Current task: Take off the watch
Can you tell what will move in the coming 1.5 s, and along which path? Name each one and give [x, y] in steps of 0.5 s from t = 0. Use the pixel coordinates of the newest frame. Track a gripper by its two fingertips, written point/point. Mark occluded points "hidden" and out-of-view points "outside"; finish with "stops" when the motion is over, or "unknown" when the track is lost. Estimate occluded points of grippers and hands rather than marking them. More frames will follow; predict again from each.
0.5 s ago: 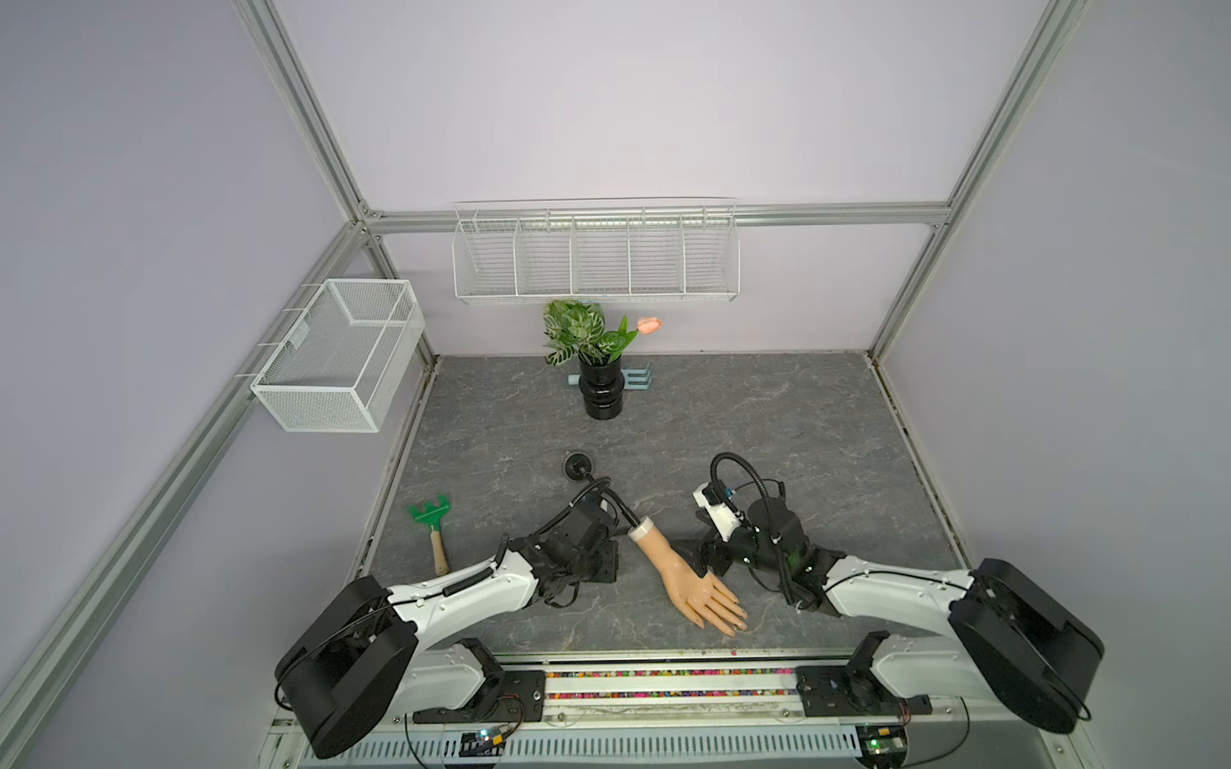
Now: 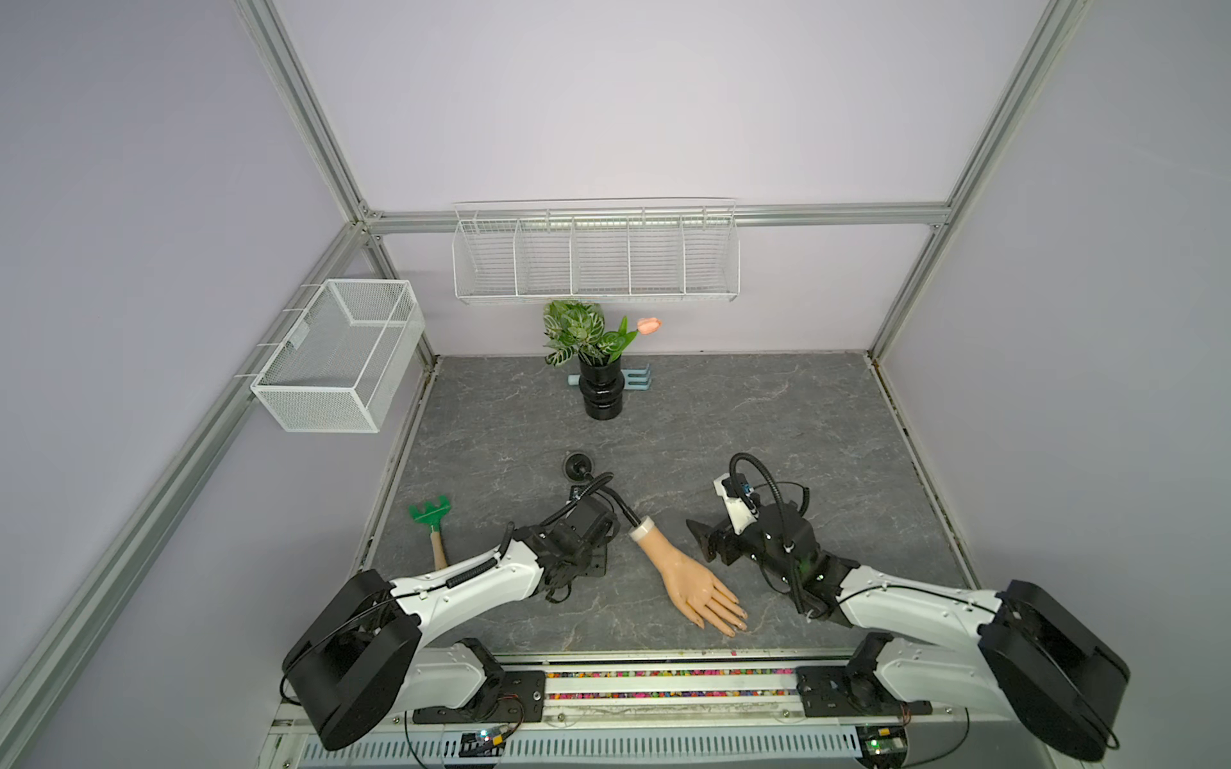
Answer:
robot's left gripper: [576, 550]/[598, 550] [521, 472]/[576, 467] [422, 496]/[472, 473] [456, 467]/[503, 454]
robot's right gripper: [687, 519]/[720, 495] [780, 455]/[830, 458] [816, 461]/[858, 467] [815, 454]/[857, 459]

